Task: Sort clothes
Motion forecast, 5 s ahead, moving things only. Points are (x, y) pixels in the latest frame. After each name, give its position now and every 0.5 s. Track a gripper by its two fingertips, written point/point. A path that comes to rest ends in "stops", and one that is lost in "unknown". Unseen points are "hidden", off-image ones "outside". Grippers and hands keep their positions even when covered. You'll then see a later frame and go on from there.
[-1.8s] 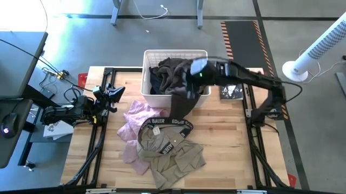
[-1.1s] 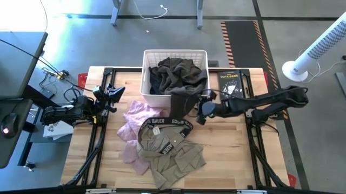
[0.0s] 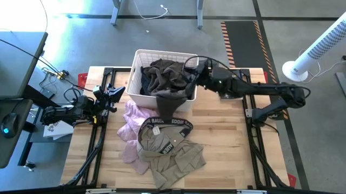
white plastic basket: (162, 80) (162, 80) (160, 79) (162, 79) (162, 79) (171, 78) stops
dark gray garment: (169, 86) (169, 86) (167, 86) (168, 86) (168, 86) (177, 84) stops
navy blue garment: (147, 81) (147, 81) (143, 82) (143, 83) (143, 83) (155, 79) (152, 80) stops
robot's right gripper: (179, 73)/(182, 68) (180, 120)/(180, 114) (185, 104)/(187, 99) (187, 106)/(188, 100) (188, 100)/(189, 95) (196, 95)/(196, 95) (196, 94)/(196, 94) (194, 91)/(195, 85) (190, 111)/(189, 103) (190, 115)/(193, 109) (187, 113)/(189, 107)

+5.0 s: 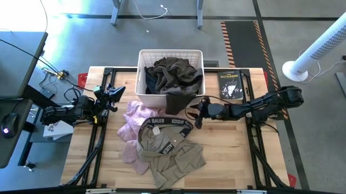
white plastic basket: (170, 79) (167, 79) (158, 79) (158, 79) (159, 79) (161, 79) (164, 79) (166, 79) stops
dark gray garment: (176, 83) (174, 83) (165, 84) (164, 84) (165, 84) (169, 83) (171, 83) (173, 82) (175, 79) stops
navy blue garment: (152, 80) (149, 80) (142, 80) (141, 80) (142, 81) (144, 81) (146, 81) stops
robot's left gripper: (125, 87)/(125, 87) (125, 87)/(125, 87) (126, 87)/(126, 88) (126, 85)/(126, 85) (127, 85)/(127, 85) (129, 85)/(129, 85) (133, 84)/(133, 84) (135, 84)/(135, 84) stops
robot's right gripper: (187, 113)/(189, 107) (181, 112)/(184, 107) (173, 118)/(174, 112) (179, 111)/(181, 105) (191, 101)/(194, 96) (186, 117)/(187, 109) (182, 112)/(179, 107) (178, 101)/(177, 99) (169, 85)/(169, 85) (182, 57)/(182, 56) (181, 52)/(184, 46)

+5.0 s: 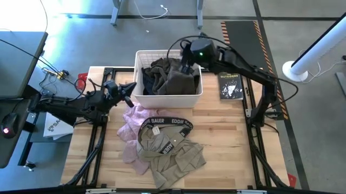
khaki boxer briefs: (169, 150) (169, 150) (169, 150) (170, 150) (173, 149) (178, 146) (170, 115) (165, 86) (167, 71) (169, 73) (171, 76)
pink shirt: (149, 136) (149, 136) (149, 136) (149, 136) (150, 135) (154, 135) (157, 135) stops
robot's left gripper: (136, 83)/(136, 83) (135, 85)/(135, 85) (139, 89)/(139, 89) (139, 89)/(139, 89) (139, 89)/(139, 89) (139, 89)/(139, 89) (139, 89)/(139, 89) (139, 88)/(139, 88) stops
robot's right gripper: (181, 52)/(184, 46) (177, 130)/(174, 124) (178, 150)/(175, 144) (167, 150)/(165, 143) (164, 149)/(163, 139) (175, 142)/(175, 141) (170, 123)/(170, 122) (178, 48)/(178, 48) (168, 71)/(168, 70) (169, 85)/(169, 84) (170, 82)/(171, 78)

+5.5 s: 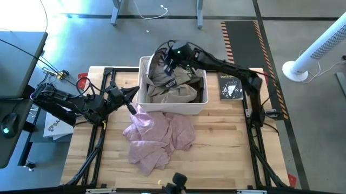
pink shirt: (157, 138) (158, 139) (158, 140) (158, 140) (158, 140) (160, 122) (162, 99) (165, 85) (169, 86) (173, 87) (177, 89)
robot's right gripper: (164, 61)/(167, 58) (174, 83)/(174, 81) (168, 86)/(168, 84) (160, 145)/(159, 144) (153, 141)/(151, 134) (164, 144)/(163, 141) (168, 136)/(168, 135) (195, 39)/(196, 39) (180, 62)/(180, 62) (178, 68)/(178, 68) (183, 84)/(184, 84)

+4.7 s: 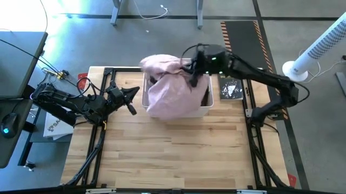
white plastic basket: (177, 87) (177, 87) (177, 87) (177, 87) (177, 86) (177, 86) (178, 87) (178, 87) (180, 89) (183, 92) (184, 92)
dark gray garment: (183, 87) (183, 87) hidden hidden (183, 86) (183, 86) (183, 87) (183, 87) (185, 89) (189, 91) (189, 92)
khaki boxer briefs: (176, 83) (176, 83) (176, 83) (176, 83) (176, 82) (176, 82) (176, 83) (176, 84) (178, 85) (181, 88) (181, 88)
pink shirt: (175, 87) (178, 89) (178, 89) (178, 89) (175, 83) (177, 80) (179, 82) (179, 83) (181, 85) (183, 88) (184, 88)
robot's right gripper: (181, 67)/(181, 67) (184, 88)/(184, 88) (186, 72)/(188, 68) (189, 136)/(185, 131) (177, 103)/(178, 97) (179, 83)/(181, 79) (179, 92)/(180, 88) (168, 65)/(170, 60) (167, 89)/(168, 85) (167, 87)/(168, 83) (199, 87)/(200, 82)

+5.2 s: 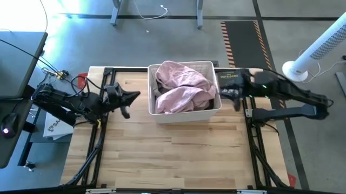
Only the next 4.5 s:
white plastic basket: (184, 92) (184, 92) (180, 84) (178, 82) (178, 82) (178, 80) stops
dark gray garment: (189, 92) (189, 92) (185, 84) (184, 82) (184, 82) (183, 80) stops
khaki boxer briefs: (181, 88) (181, 88) (178, 80) (177, 78) (177, 78) (177, 76) stops
pink shirt: (184, 88) (184, 88) (180, 79) (180, 77) (180, 77) (179, 74) stops
robot's left gripper: (140, 92)/(140, 92) (157, 117)/(157, 117) (150, 106)/(150, 106) (146, 111)/(146, 111) (149, 107)/(149, 107) (153, 98)/(153, 98) (152, 103)/(152, 103) (137, 100)/(137, 100) (135, 100)/(135, 100) (136, 104)/(136, 104)
robot's right gripper: (217, 93)/(218, 88) (211, 124)/(211, 119) (203, 117)/(204, 112) (214, 119)/(213, 114) (210, 113)/(211, 109) (205, 102)/(206, 98) (212, 108)/(212, 103) (225, 101)/(225, 100) (222, 101)/(222, 101) (220, 110)/(220, 110)

